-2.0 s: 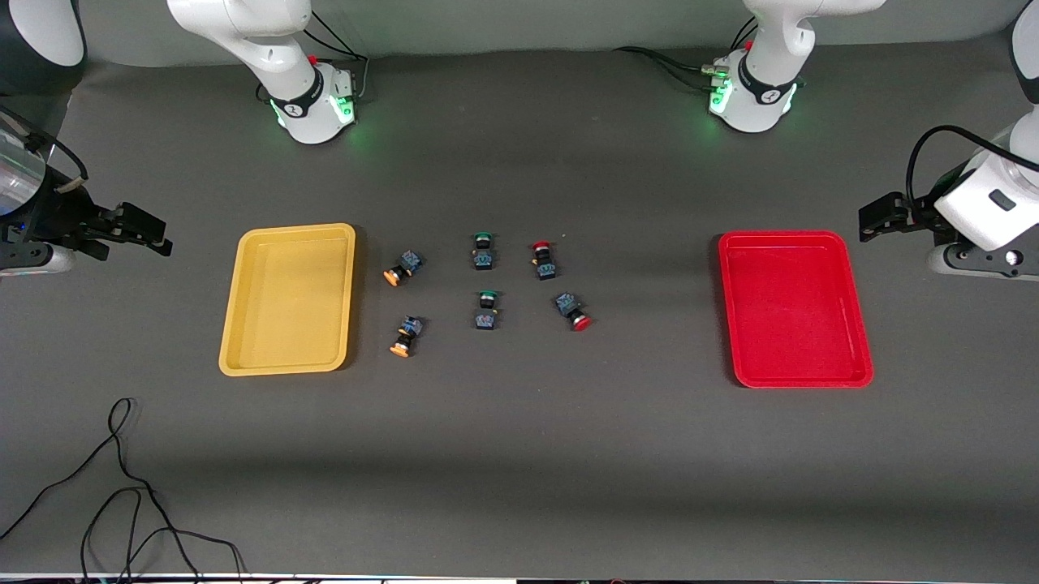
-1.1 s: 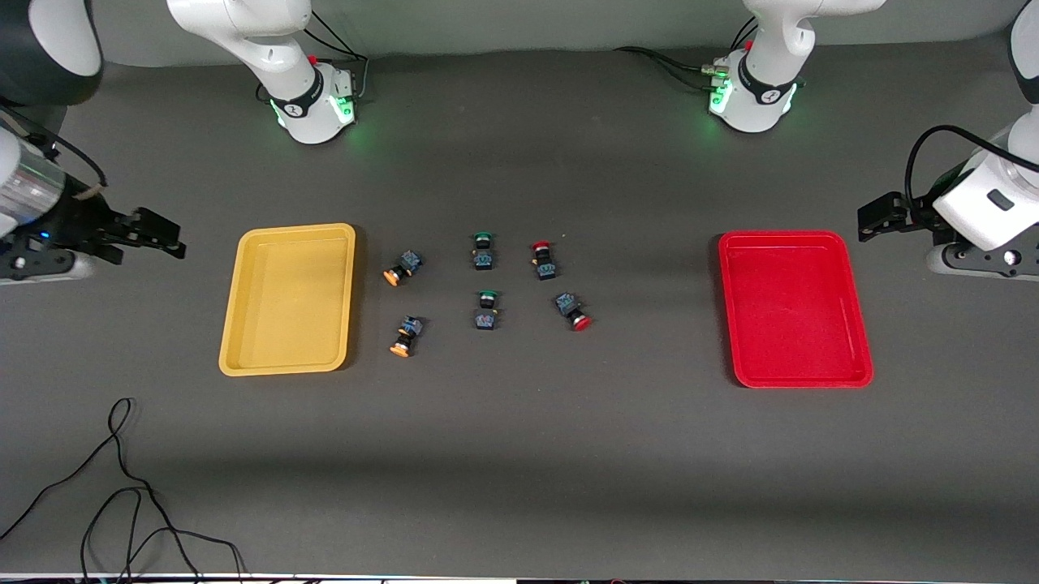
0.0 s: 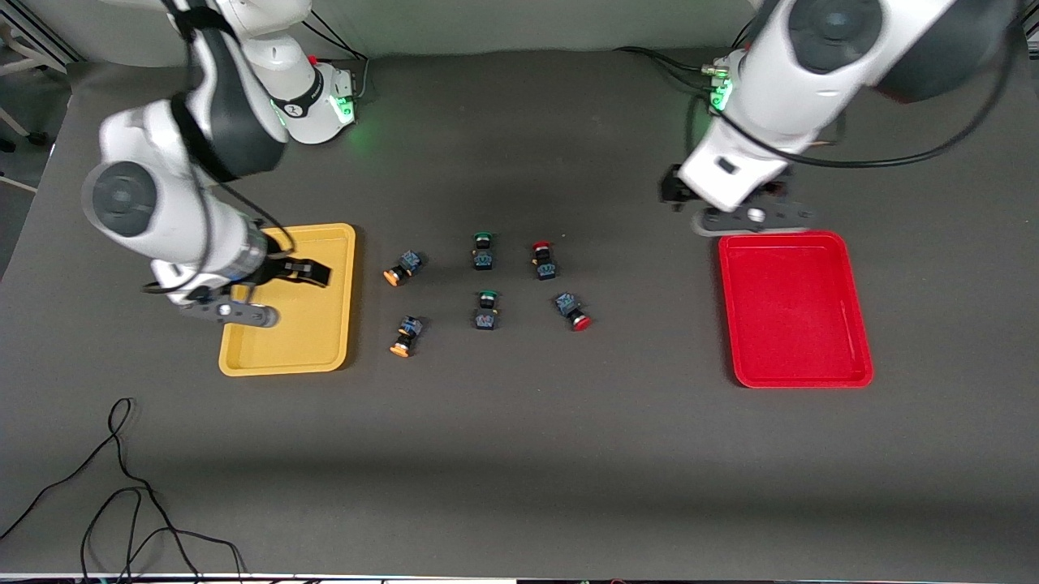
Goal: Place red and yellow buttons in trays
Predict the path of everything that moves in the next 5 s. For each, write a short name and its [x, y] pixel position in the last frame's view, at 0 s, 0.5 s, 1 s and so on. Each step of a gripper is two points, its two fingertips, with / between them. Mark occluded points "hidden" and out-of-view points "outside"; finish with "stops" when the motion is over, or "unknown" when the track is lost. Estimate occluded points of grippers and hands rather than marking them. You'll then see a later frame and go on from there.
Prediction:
yellow push button: [403, 268] [403, 268] [403, 268] [403, 268] [403, 268] [403, 268] [403, 268] [401, 269] [370, 268] [318, 266] [284, 264]
red push button: [544, 260] [544, 260] [544, 260] hidden hidden hidden hidden hidden hidden hidden [775, 307]
robot's left gripper: [679, 207]/[743, 204] [576, 199]/[632, 189] [542, 233]/[590, 222] [534, 269]/[574, 257] [535, 287]/[574, 274] [533, 285]/[568, 275] [543, 274]/[563, 271] [546, 274]/[564, 270] [625, 273]/[647, 270] [770, 284]/[794, 286] [766, 322]/[786, 325]
robot's right gripper: [271, 275]/[322, 282] [329, 265]/[372, 278] [355, 261]/[393, 279] [374, 263]/[409, 283] [384, 262]/[417, 282] [385, 262]/[415, 280] [391, 263]/[413, 276] [396, 265]/[410, 274] [370, 256]/[385, 266] [289, 257]/[305, 266] [276, 264]/[290, 271]

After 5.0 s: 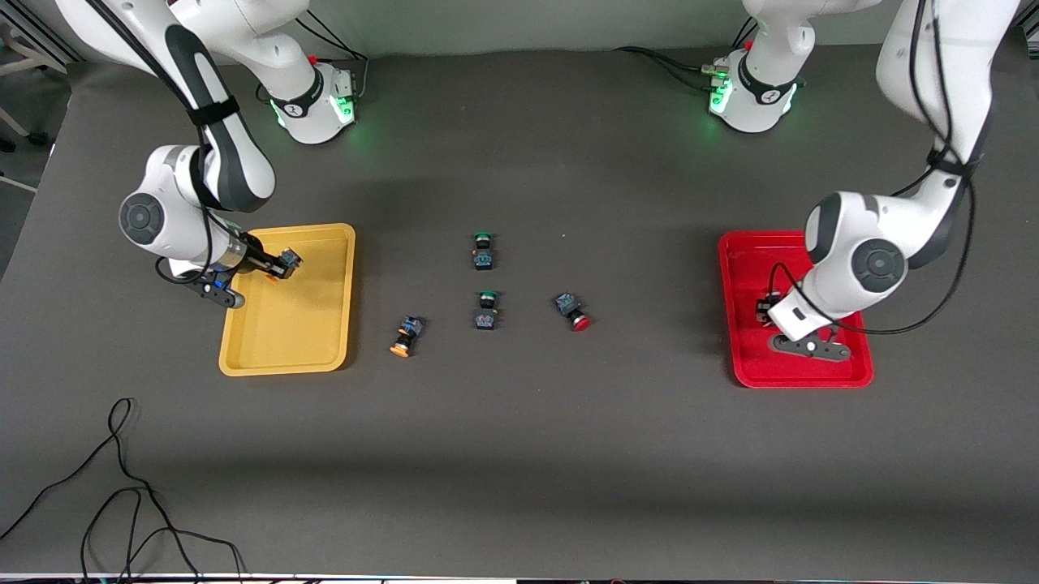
yellow push button: [406, 336] [406, 336] [406, 336] [406, 336] [406, 336] [406, 336] [406, 336] [382, 334] [328, 331] [277, 319] [285, 315]
red push button: [571, 311] [571, 311] [571, 311] [571, 311] hidden hidden hidden hidden hidden [768, 277] [850, 298]
robot's left gripper: [765, 323]/[785, 326] [762, 326]/[800, 332] [792, 294]/[846, 299] [677, 297]/[730, 290] [562, 308]/[607, 291] [554, 332]/[592, 314] [556, 328]/[588, 314] [564, 330]/[577, 324] [594, 316]/[610, 310] [758, 291]/[777, 291] [837, 311]/[853, 313]
robot's right gripper: [276, 264]/[290, 271] [275, 264]/[292, 273] [259, 268]/[293, 285] [249, 300]/[290, 316] [344, 321]/[387, 335] [385, 333]/[423, 347] [392, 333]/[419, 344] [405, 334]/[417, 339] [330, 331]/[343, 337] [272, 319]/[285, 324] [282, 314]/[294, 319]

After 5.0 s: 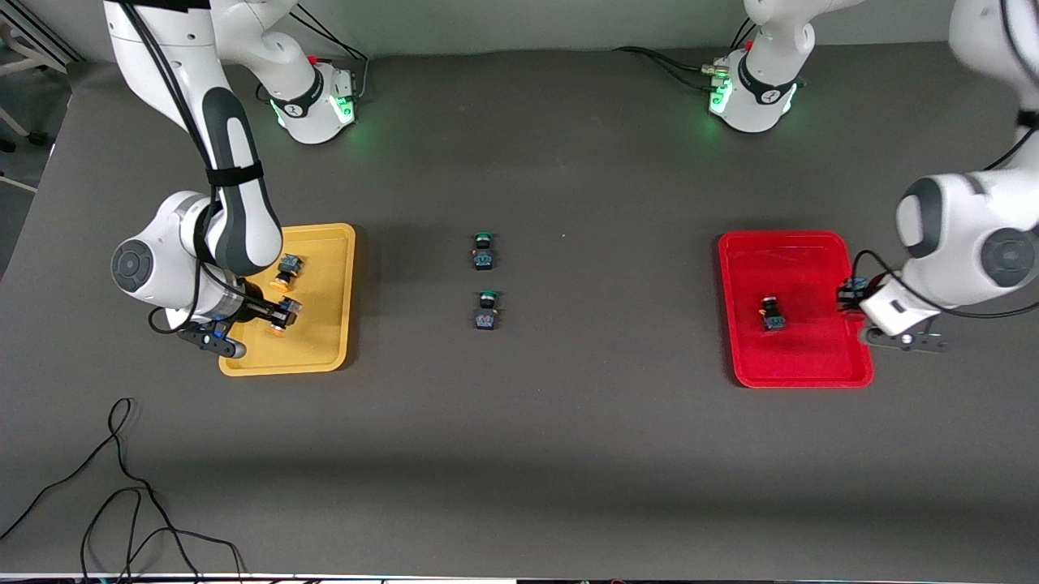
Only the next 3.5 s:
red push button: [852, 297] [829, 307] stops
robot's left gripper: [841, 308]/[858, 310] [819, 318]/[836, 321] [849, 297]/[900, 303] [901, 248]/[965, 254] [877, 230]/[945, 239] [860, 234]/[927, 239] stops
robot's right gripper: [280, 314]/[292, 319] [288, 318]/[300, 323] [289, 319]/[305, 326] [272, 323]/[305, 337] [201, 319]/[240, 330] [132, 287]/[180, 291] [104, 243]/[161, 240] [112, 231]/[171, 227]

